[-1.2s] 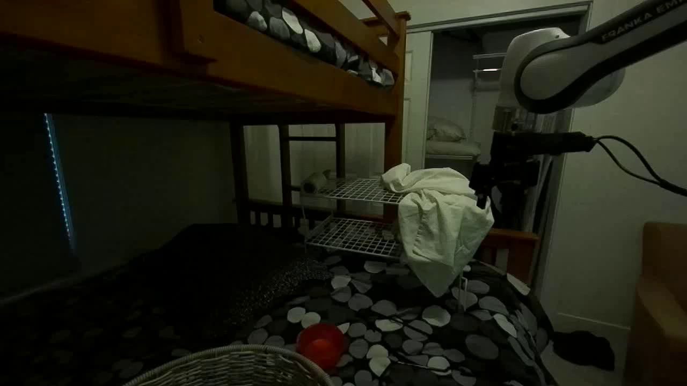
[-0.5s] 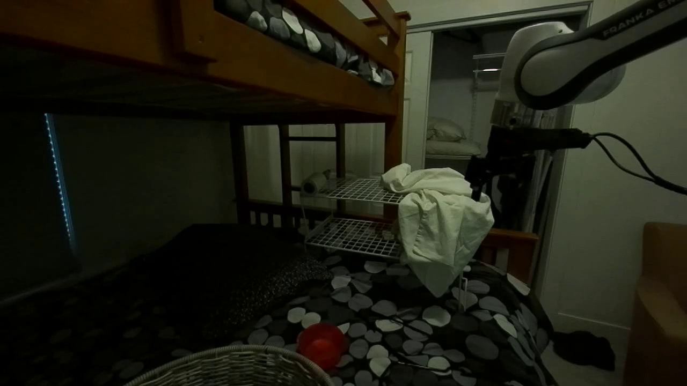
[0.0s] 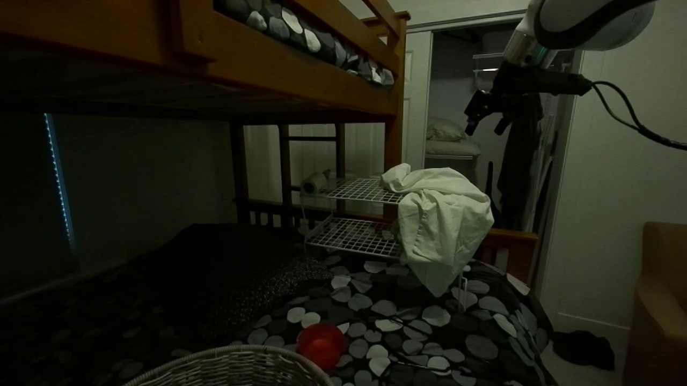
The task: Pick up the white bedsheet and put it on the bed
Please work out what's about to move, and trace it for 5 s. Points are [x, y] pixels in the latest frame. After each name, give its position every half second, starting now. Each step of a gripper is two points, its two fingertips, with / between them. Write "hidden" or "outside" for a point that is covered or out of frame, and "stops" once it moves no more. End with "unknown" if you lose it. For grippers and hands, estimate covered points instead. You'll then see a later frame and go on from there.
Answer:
white bedsheet: [441, 222] [441, 222] [441, 222] [441, 222] [441, 222] [441, 222] [441, 222] [441, 222] [441, 220] [446, 204] [450, 178]
gripper: [497, 134]/[470, 135] [489, 142]/[465, 146] [492, 157]/[466, 162] [529, 194]/[503, 204] [523, 199]/[497, 206] [514, 206]/[489, 208] [498, 208]/[474, 204] [484, 211]/[474, 209] [474, 205]/[474, 205] [463, 147]/[462, 147] [453, 82]/[452, 82]

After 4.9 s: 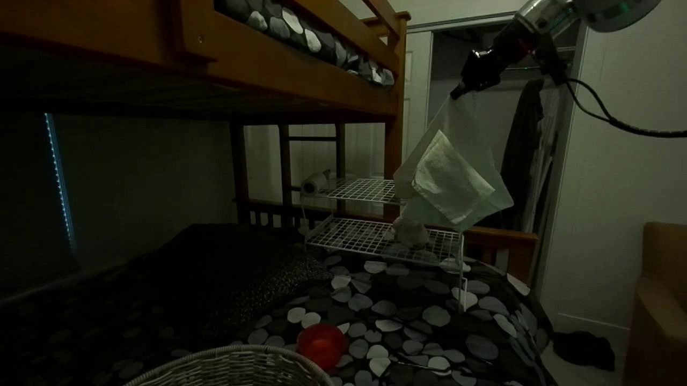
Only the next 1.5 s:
white bedsheet: [453, 172] [442, 197] [437, 263] [446, 312]
gripper: [454, 99]/[454, 99] [444, 74]/[444, 73] [441, 174]/[441, 174] [457, 235]/[452, 237]

